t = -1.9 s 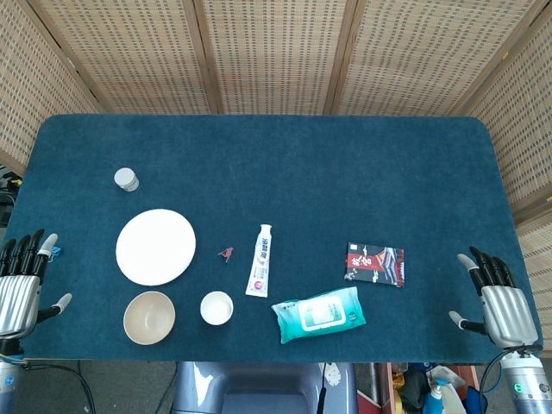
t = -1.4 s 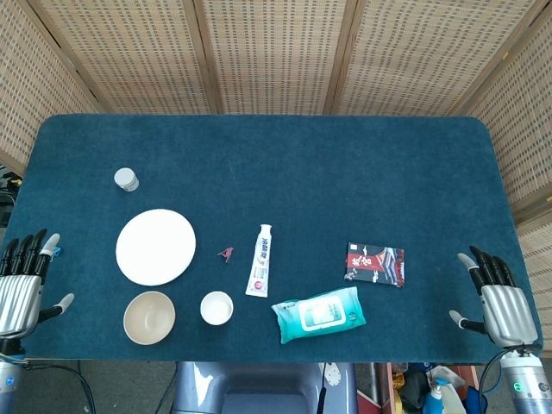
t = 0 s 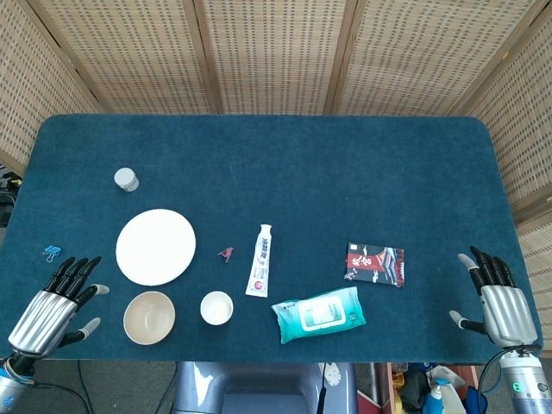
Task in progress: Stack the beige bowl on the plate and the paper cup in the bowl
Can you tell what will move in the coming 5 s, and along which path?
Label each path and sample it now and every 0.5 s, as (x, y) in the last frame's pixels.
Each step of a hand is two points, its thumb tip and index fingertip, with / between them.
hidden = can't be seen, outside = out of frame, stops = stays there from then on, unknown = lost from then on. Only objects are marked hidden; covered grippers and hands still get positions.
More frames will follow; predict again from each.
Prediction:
beige bowl: (149, 317) (149, 317) (149, 317) (149, 317) (152, 315) (151, 309) (134, 276) (127, 239) (142, 230) (154, 231) (158, 236)
left robot hand: (98, 320)/(108, 290) (97, 333)/(110, 313) (115, 338)/(125, 323) (119, 338)/(127, 323) (127, 335)/(134, 322) (128, 323)/(133, 313) (111, 291)/(115, 283) (110, 257)/(113, 249) (126, 248)/(130, 239) (138, 248)/(142, 240) (143, 253)/(147, 247)

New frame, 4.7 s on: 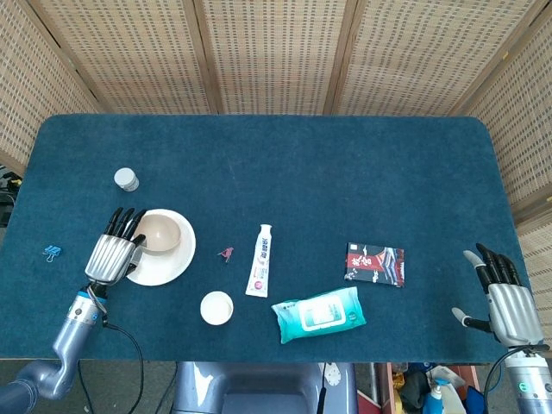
white paper cup: (216, 308) (216, 308) (216, 308) (216, 308) (216, 308) (216, 308) (216, 308) (216, 307) (216, 301) (197, 278) (169, 242)
left robot hand: (141, 249)/(144, 241) (144, 256)/(148, 250) (137, 270)/(142, 249) (152, 275)/(159, 254) (188, 295)/(197, 277) (193, 309)/(203, 293) (195, 316)/(205, 301) (201, 317)/(211, 303) (203, 314)/(212, 300) (187, 294)/(194, 278) (160, 261)/(165, 247)
right robot hand: (453, 309)/(465, 252) (452, 310)/(464, 252) (452, 310)/(463, 252) (452, 310)/(465, 252) (459, 307)/(474, 250) (462, 305)/(479, 249) (464, 304)/(481, 247) (465, 304)/(484, 247) stops

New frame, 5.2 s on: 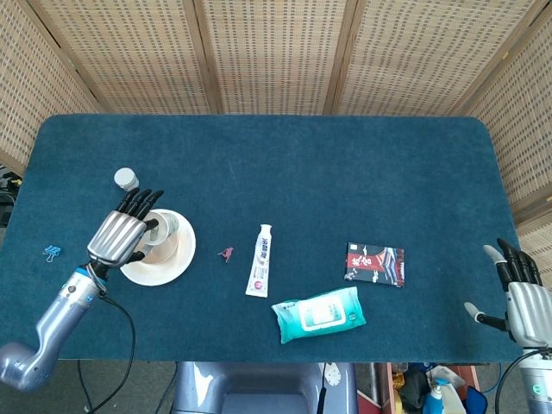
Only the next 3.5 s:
white paper cup: (159, 228) (142, 229) (142, 238) (149, 240) (155, 239) (154, 241) stops
left robot hand: (150, 247)/(154, 235) (135, 246)/(138, 235) (136, 255)/(138, 246) (141, 257)/(144, 248) (148, 253)/(151, 243) (149, 248)/(156, 229) (117, 254)/(124, 210) (94, 281)/(97, 238)

